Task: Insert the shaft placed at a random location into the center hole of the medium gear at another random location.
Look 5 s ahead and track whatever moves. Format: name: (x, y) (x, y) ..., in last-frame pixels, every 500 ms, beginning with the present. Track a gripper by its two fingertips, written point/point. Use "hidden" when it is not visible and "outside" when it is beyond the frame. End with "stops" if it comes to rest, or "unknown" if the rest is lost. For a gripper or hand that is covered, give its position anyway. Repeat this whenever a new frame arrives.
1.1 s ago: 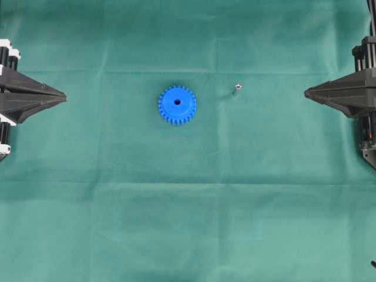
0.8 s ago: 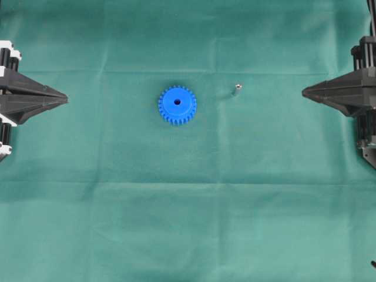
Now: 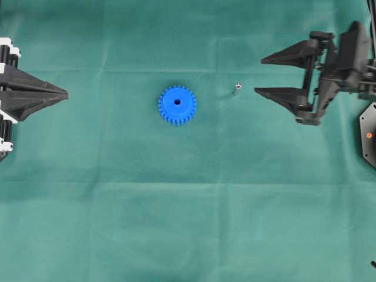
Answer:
small metal shaft: (237, 89) (237, 89) (237, 89) (237, 89) (237, 86) (237, 78) (239, 76) (220, 81) (188, 85) (174, 87) (174, 90)
right gripper: (261, 61)/(254, 90) (245, 62)/(237, 87) (240, 67)/(232, 90) (238, 68)/(230, 91) (234, 74)/(231, 85) (234, 69)/(232, 76) (235, 67)/(233, 74) (216, 71)/(214, 79) (184, 76)/(182, 84) (169, 78)/(168, 87) (168, 83)/(167, 91)

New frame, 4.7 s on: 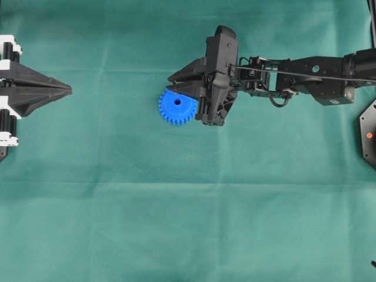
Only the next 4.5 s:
small metal shaft: (173, 88) (174, 93) (174, 93) (174, 93) (173, 92) (175, 96) (175, 99) stops
right gripper: (167, 79)/(166, 88) (169, 86)/(167, 93) (168, 86)/(167, 93) (168, 86)/(167, 93) (167, 86)/(166, 93) (168, 89)/(167, 97) (169, 93)/(168, 100) (169, 94)/(168, 101) (170, 93)/(168, 103) (171, 90)/(169, 105)

